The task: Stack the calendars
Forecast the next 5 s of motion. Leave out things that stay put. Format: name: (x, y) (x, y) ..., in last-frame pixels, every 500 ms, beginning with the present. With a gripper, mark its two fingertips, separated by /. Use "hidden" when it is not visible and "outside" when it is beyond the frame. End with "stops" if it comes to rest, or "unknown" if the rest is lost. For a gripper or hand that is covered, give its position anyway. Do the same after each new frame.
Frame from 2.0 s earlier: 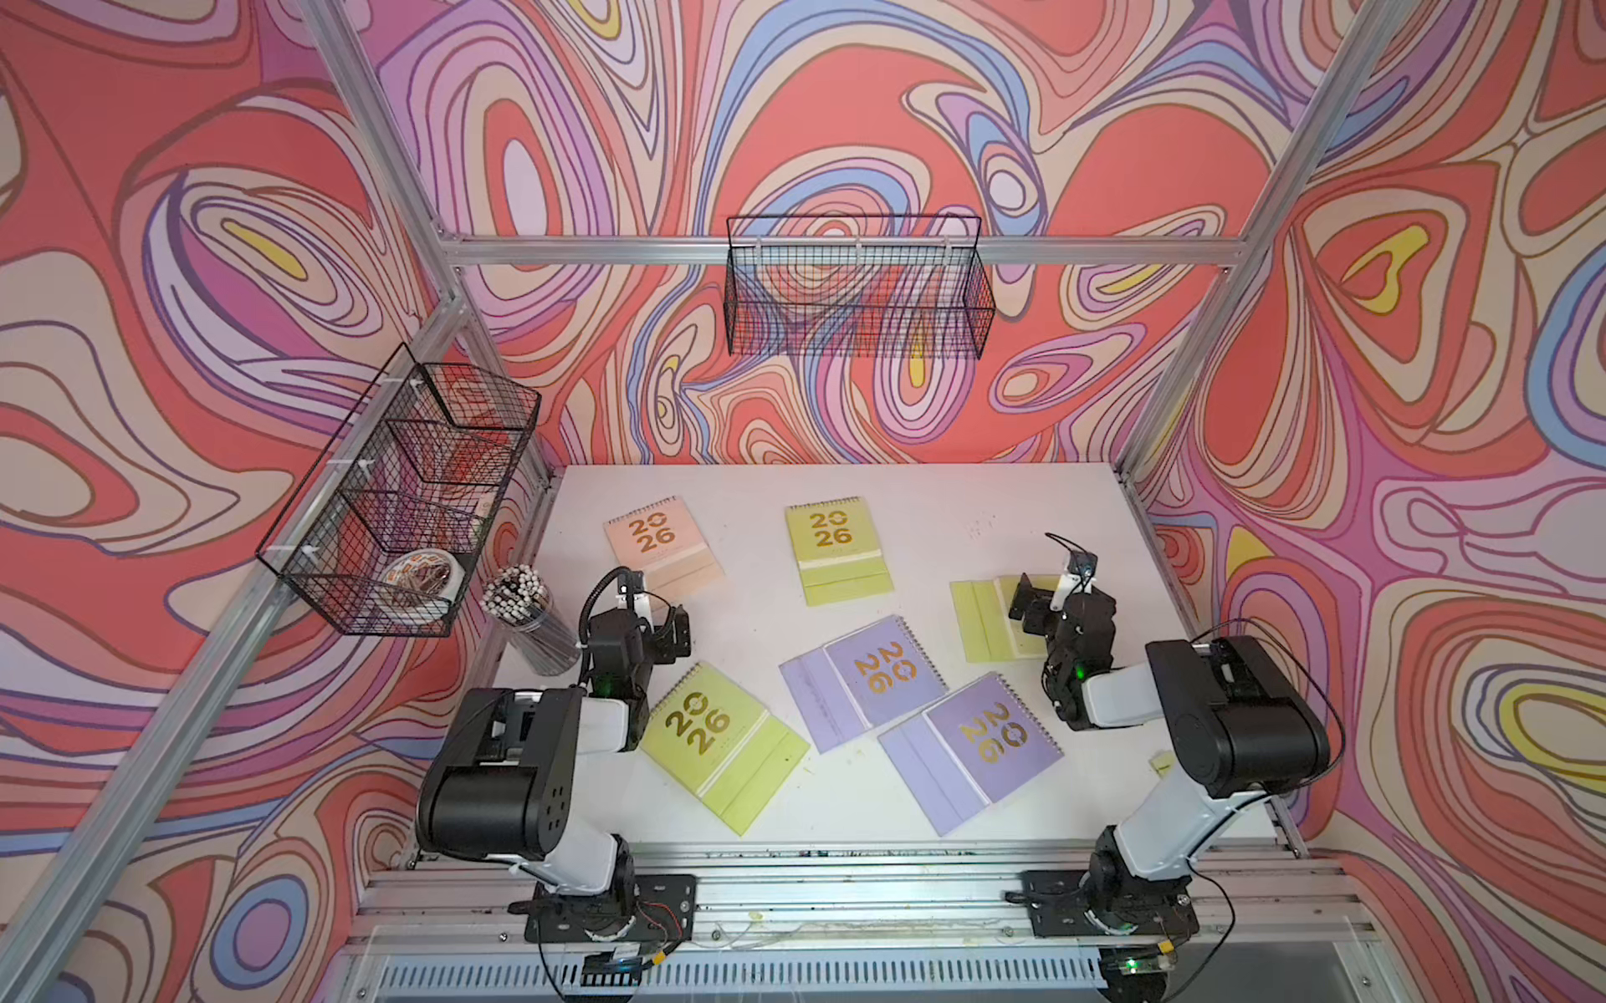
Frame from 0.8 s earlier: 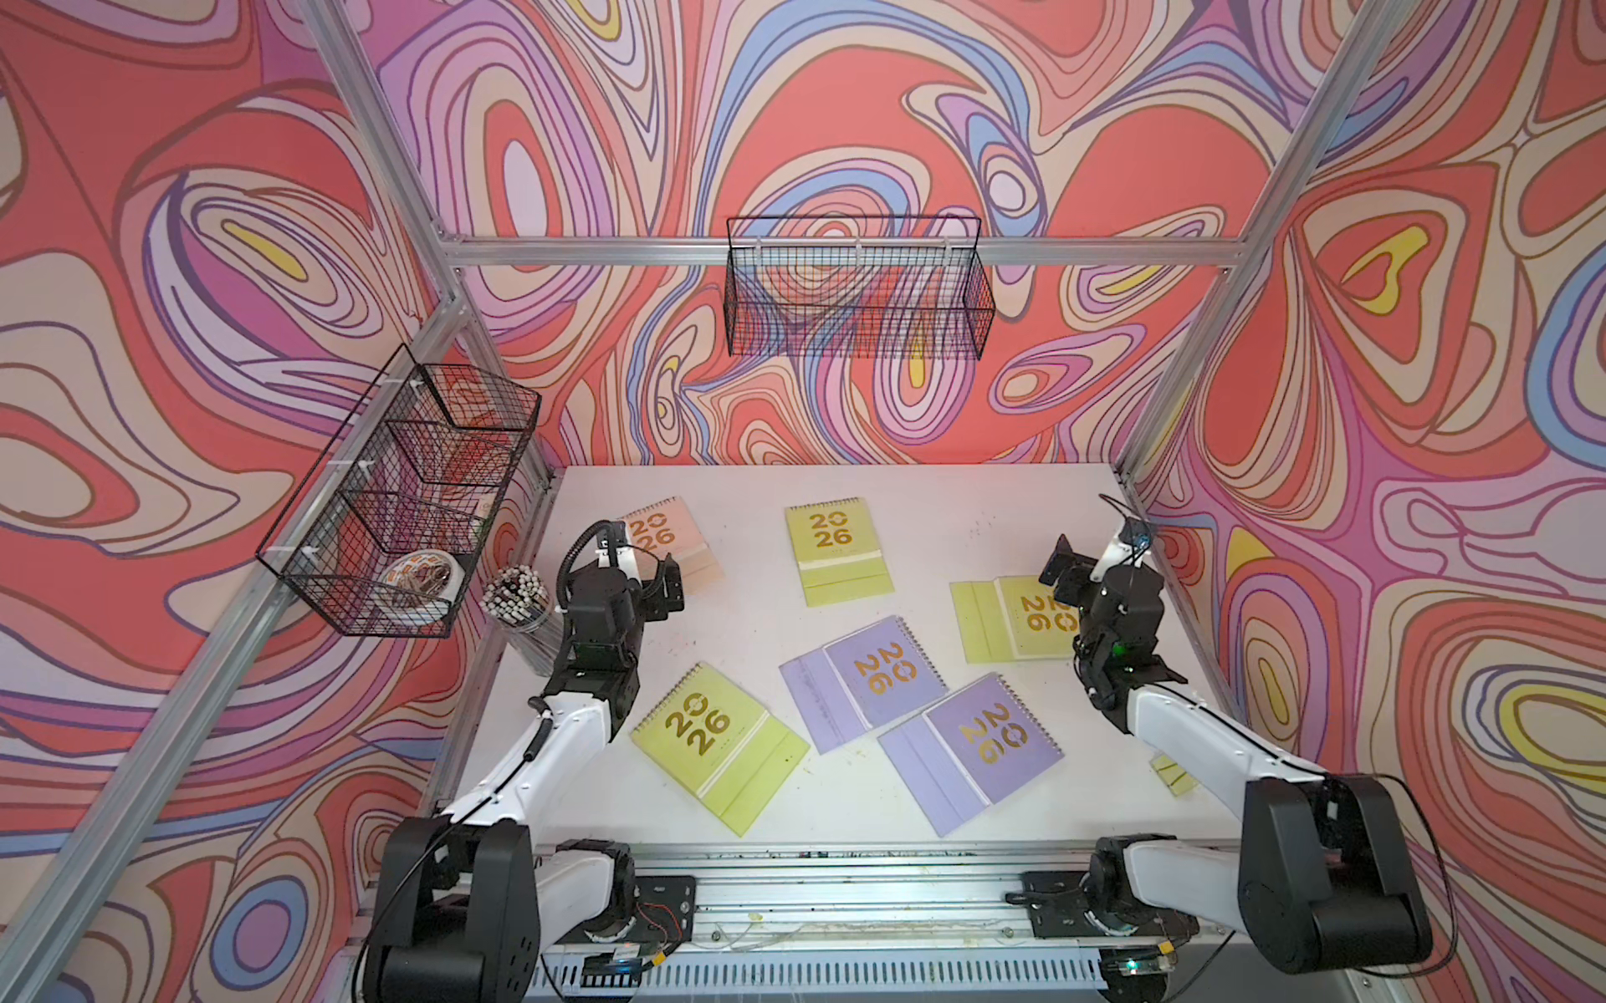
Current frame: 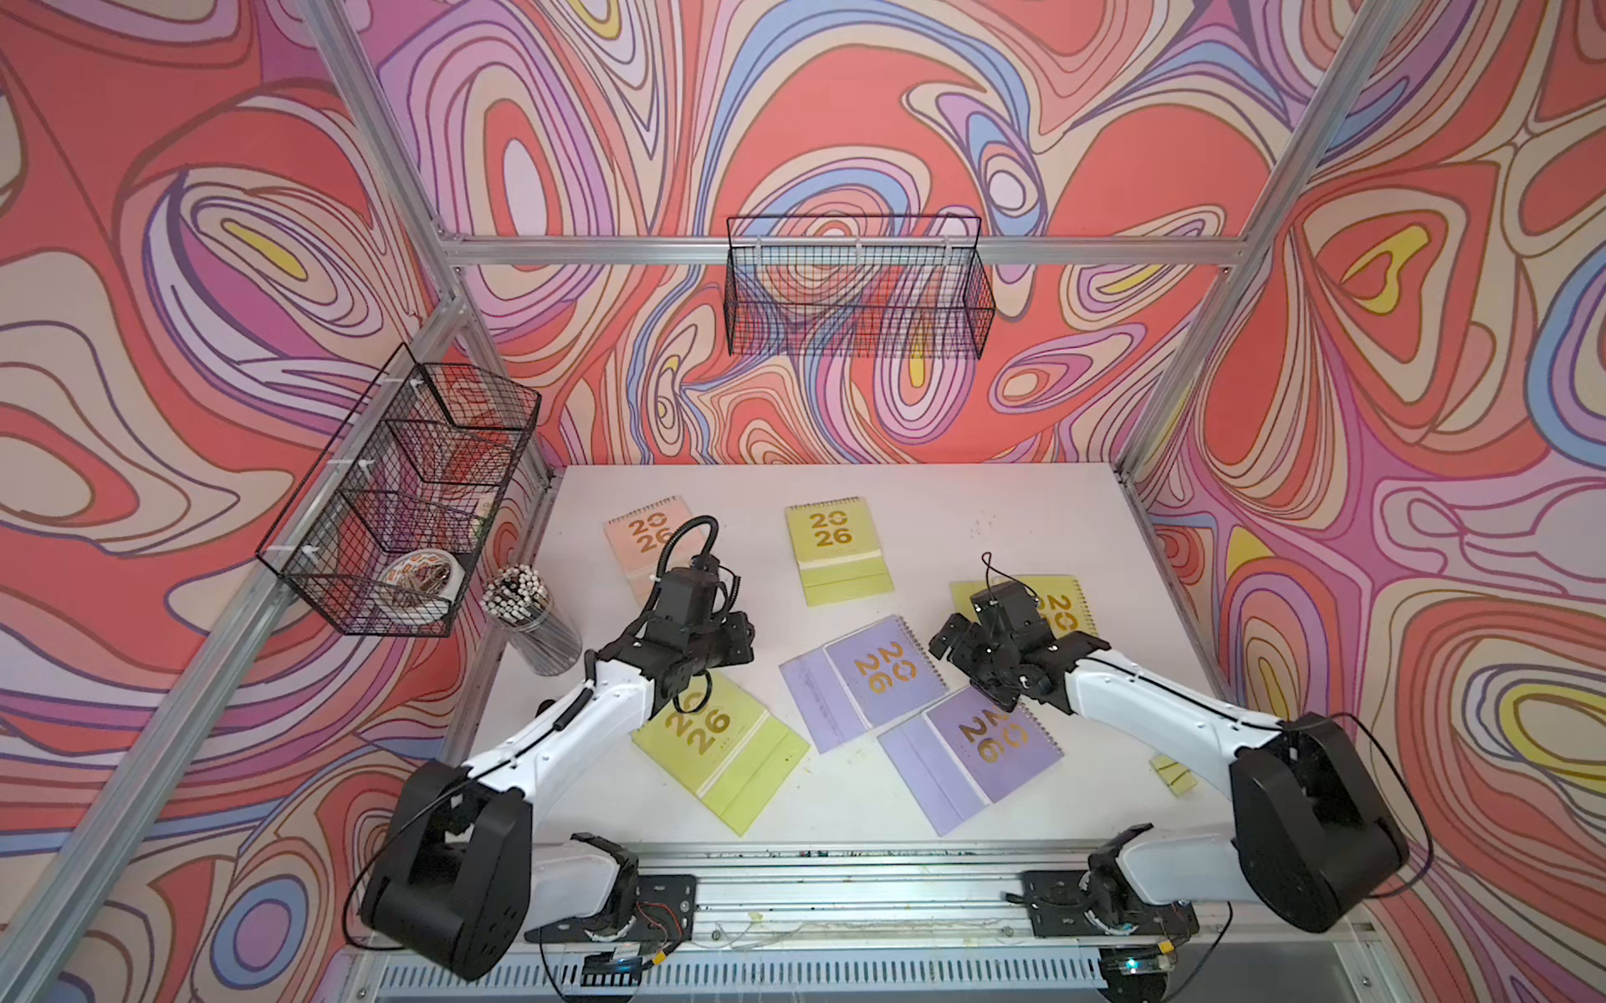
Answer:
robot's left gripper: (743, 633)/(753, 631) (774, 637)/(774, 637) (791, 639)/(791, 639) (800, 646)/(800, 646) (800, 626)/(801, 626) (804, 631)/(804, 631) (800, 644)/(800, 644) (797, 657)/(797, 657) (796, 661)/(796, 661) (800, 623)/(801, 623) (876, 636)/(876, 636)
robot's right gripper: (933, 642)/(980, 680) (890, 659)/(933, 701) (873, 662)/(913, 707) (855, 649)/(898, 689) (861, 646)/(904, 686) (870, 642)/(912, 681) (867, 618)/(909, 654) (854, 603)/(896, 634) (847, 598)/(888, 627) (905, 582)/(946, 622) (973, 663)/(1012, 720)

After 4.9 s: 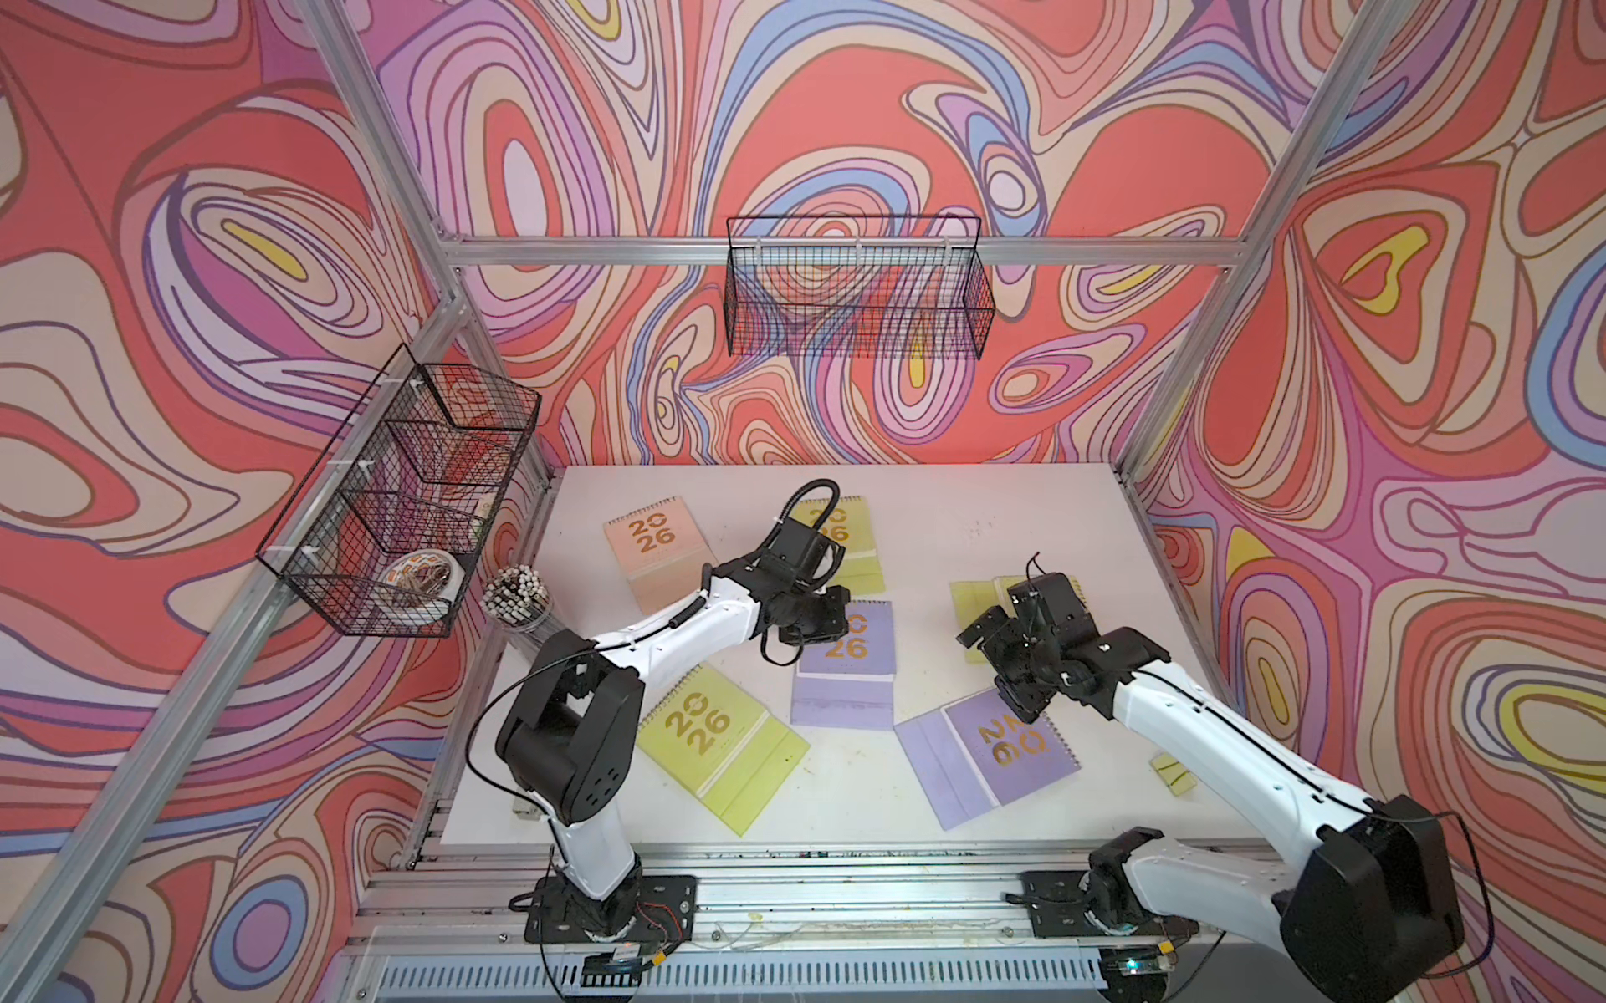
purple 2026 calendar: (986, 750) (986, 750) (986, 750) (986, 750) (982, 742) (989, 728) (997, 719) (999, 710) (997, 689) (949, 650) (894, 639)
robot's left gripper: (848, 629)/(848, 629) (927, 661)/(927, 661) (947, 685)/(947, 685) (952, 693)/(952, 693) (956, 694)/(956, 694) (955, 693)/(955, 693) (959, 700)/(959, 700) (958, 699)/(958, 699) (951, 663)/(951, 663) (855, 632)/(855, 632) (800, 646)/(800, 646)
robot's right gripper: (961, 637)/(1000, 691) (1001, 712)/(1035, 778) (1010, 737)/(1043, 804) (1007, 745)/(1037, 812) (994, 723)/(1016, 788) (1016, 697)/(1038, 757) (1021, 687)/(1037, 728) (1035, 706)/(1037, 712) (1036, 674)/(1040, 680) (981, 632)/(986, 636) (918, 619)/(922, 623)

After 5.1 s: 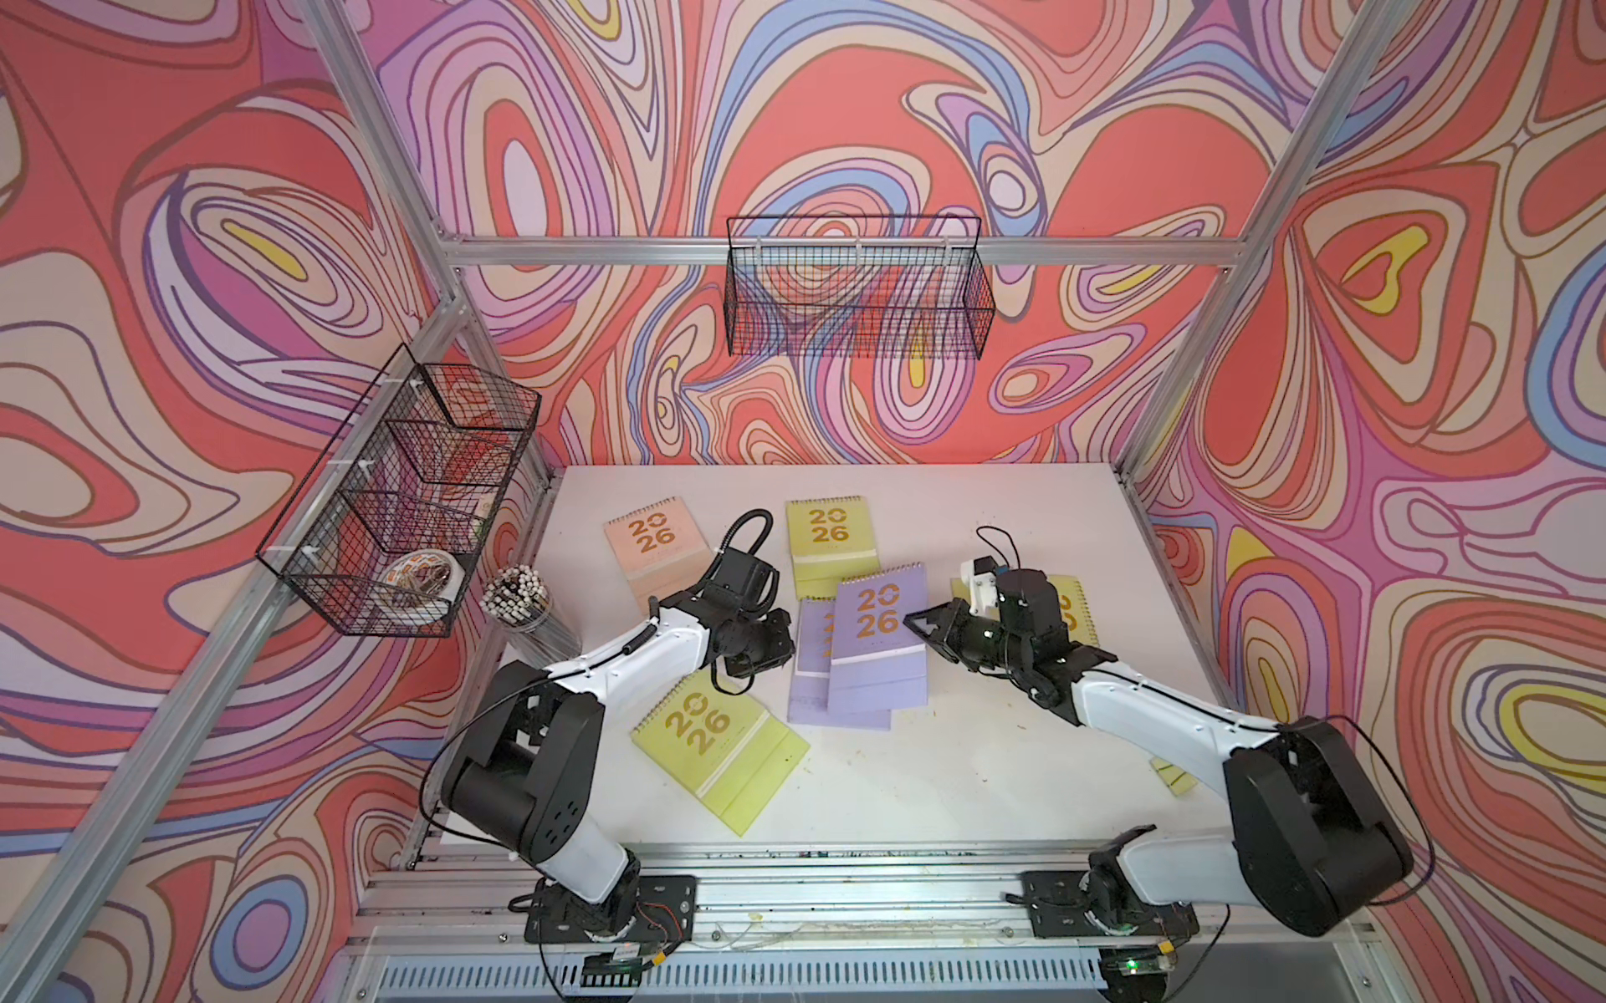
purple 2026 calendar: (878, 639) (853, 644) (843, 652) stops
robot's left gripper: (789, 653)/(789, 653) (783, 660)/(783, 660) (786, 666)/(786, 666) (786, 670)/(786, 670) (787, 669)/(787, 669) (784, 671)/(784, 671) (775, 666)/(775, 666) (730, 694)/(730, 694) (677, 752)/(677, 752) (662, 787)/(662, 787) (658, 806)/(658, 806)
robot's right gripper: (906, 619)/(910, 622) (883, 628)/(885, 631) (873, 635)/(875, 639) (872, 637)/(875, 643) (869, 634)/(881, 653) (863, 617)/(890, 649) (878, 619)/(913, 650) (859, 617)/(906, 635) (784, 642)/(831, 648) (748, 654)/(792, 656) (716, 679)/(762, 677)

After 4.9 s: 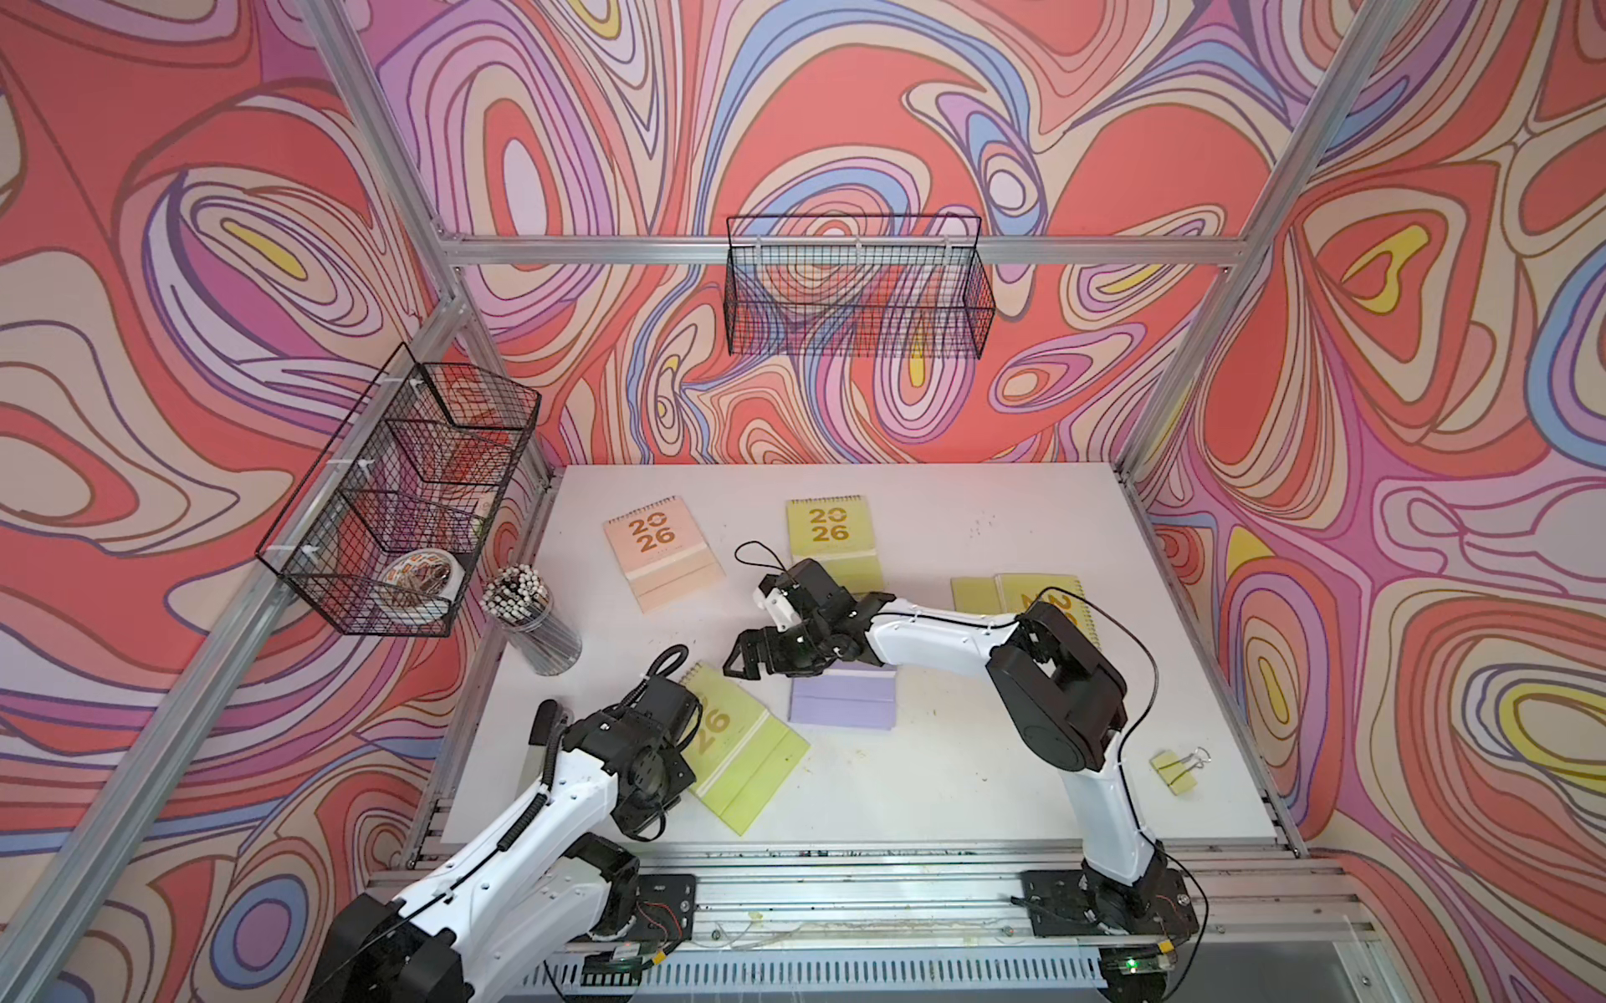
yellow-green 2026 calendar: (720, 745) (720, 745) (723, 742) (719, 742) (709, 740) (714, 725) (758, 691) (811, 655) (839, 638) stops
robot's left gripper: (660, 800)/(661, 800) (662, 797)/(663, 797) (672, 778)/(673, 778) (669, 776)/(669, 776) (658, 784)/(658, 784) (663, 738)/(663, 738) (676, 695)/(676, 695) (718, 665)/(718, 665) (761, 657)/(761, 657) (781, 662)/(781, 662) (787, 663)/(787, 663)
robot's right gripper: (725, 671)/(769, 669) (705, 684)/(751, 682) (696, 689)/(739, 689) (706, 692)/(732, 693) (713, 691)/(718, 691) (722, 681)/(727, 681) (768, 630)/(773, 632) (844, 615)/(847, 618) (878, 605)/(880, 609) (881, 612)/(884, 616) (881, 618)/(883, 622)

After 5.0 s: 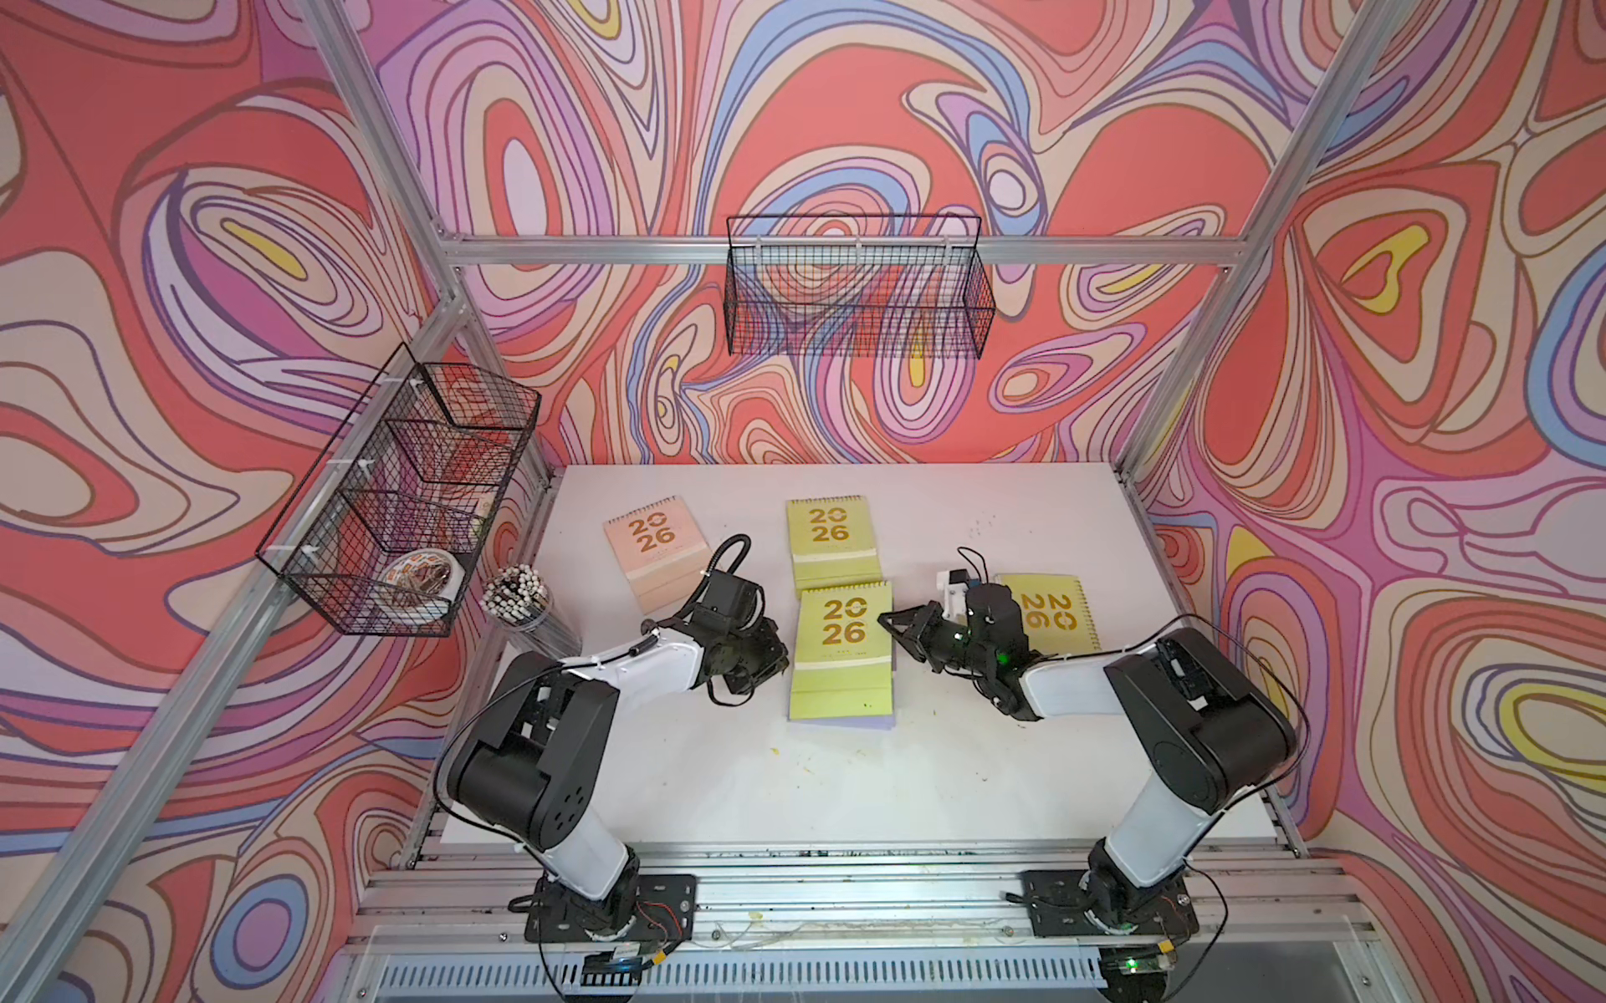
yellow-green 2026 calendar: (1024, 617) (1024, 617) (1024, 617) (1024, 617) (1024, 617) (1024, 617) (1024, 617) (1024, 617) (1025, 621) (1037, 652) (1041, 664)
robot's left gripper: (787, 663)/(787, 663) (790, 666)/(790, 666) (791, 667)/(791, 667) (791, 667)/(791, 667) (784, 666)/(784, 666) (785, 637)/(785, 637) (836, 629)/(836, 629) (889, 642)/(889, 642) (899, 639)/(899, 639) stops
robot's right gripper: (881, 618)/(883, 622) (882, 618)/(885, 622) (885, 621)/(890, 629) (885, 621)/(897, 637) (891, 614)/(914, 640) (952, 579)/(981, 613) (1008, 542)/(1033, 583) (998, 522)/(1021, 561) (992, 534)/(1013, 571) (958, 594)/(987, 630) (1048, 558)/(1080, 598)

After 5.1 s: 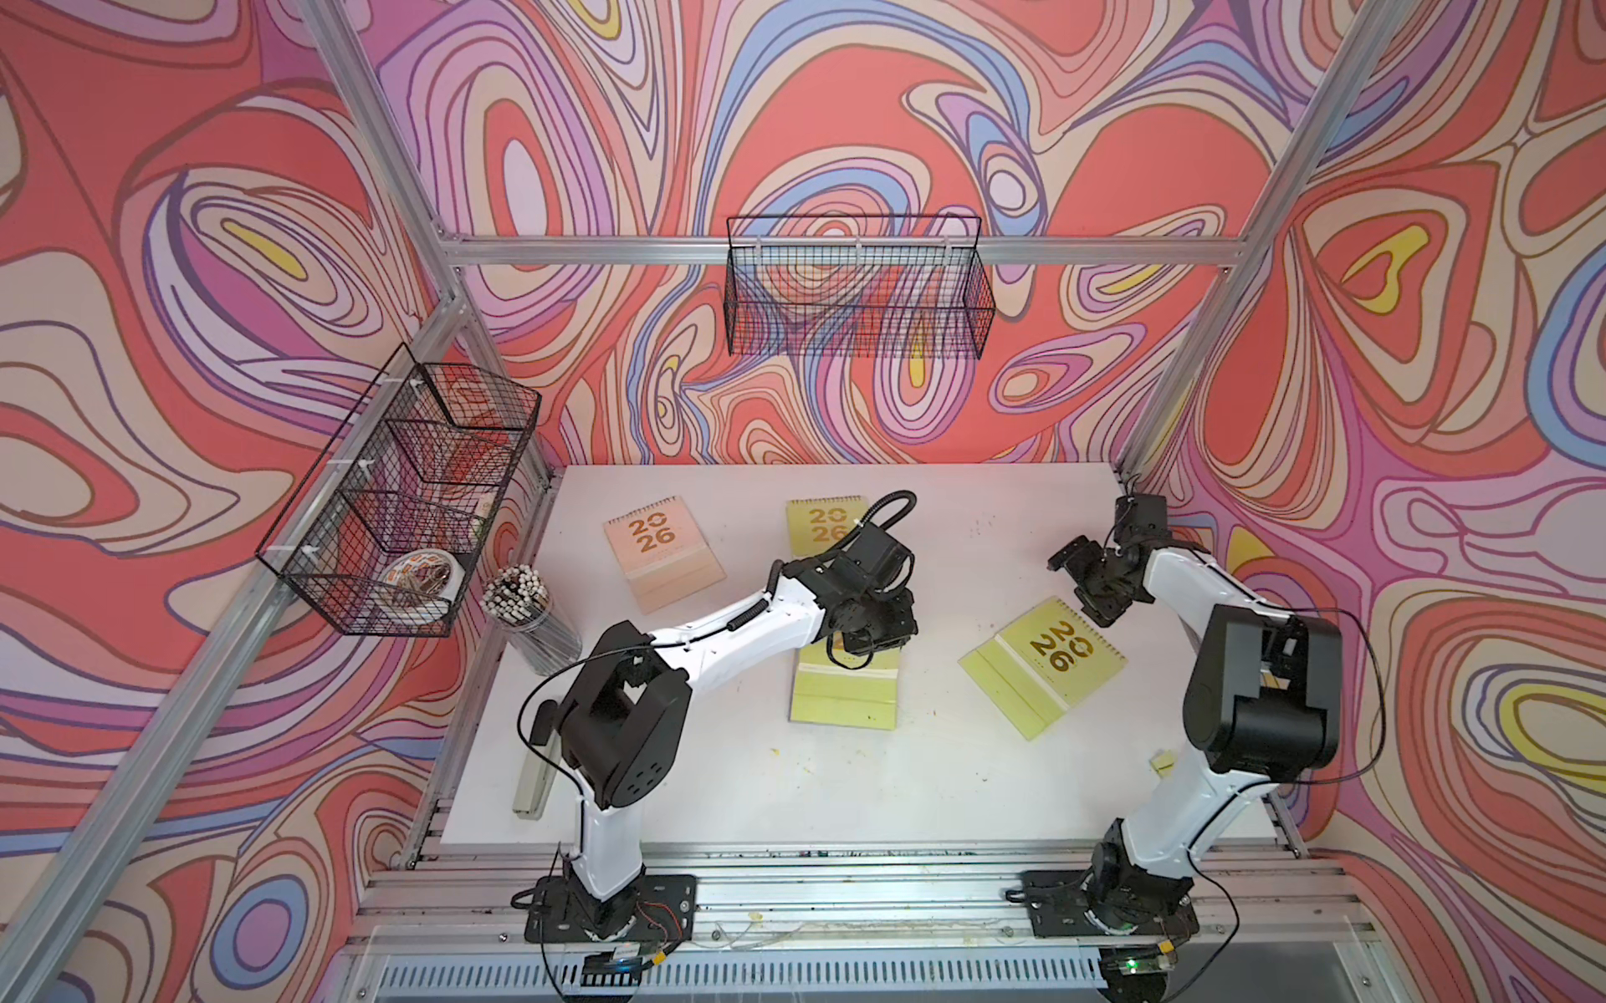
yellow-green 2026 calendar: (1041, 664) (1041, 664) (1026, 682) (1029, 690) (1029, 690) (991, 680) (991, 680) (991, 680) (986, 682) (984, 679) (984, 667)
robot's left gripper: (909, 637)/(909, 637) (910, 641)/(910, 641) (922, 629)/(922, 629) (940, 645)/(940, 645) (947, 653)/(947, 653) (946, 656)/(946, 656) (931, 666)/(931, 666) stops
robot's right gripper: (1052, 567)/(1084, 608) (1048, 575)/(1077, 611) (984, 577)/(1012, 610) (1043, 577)/(1081, 617) (1039, 643)/(1075, 686) (1023, 641)/(1054, 680) (1022, 654)/(1056, 690) (1012, 657)/(1042, 691) (1005, 653)/(1030, 686) (1006, 651)/(1023, 677) (1014, 644)/(1018, 649)

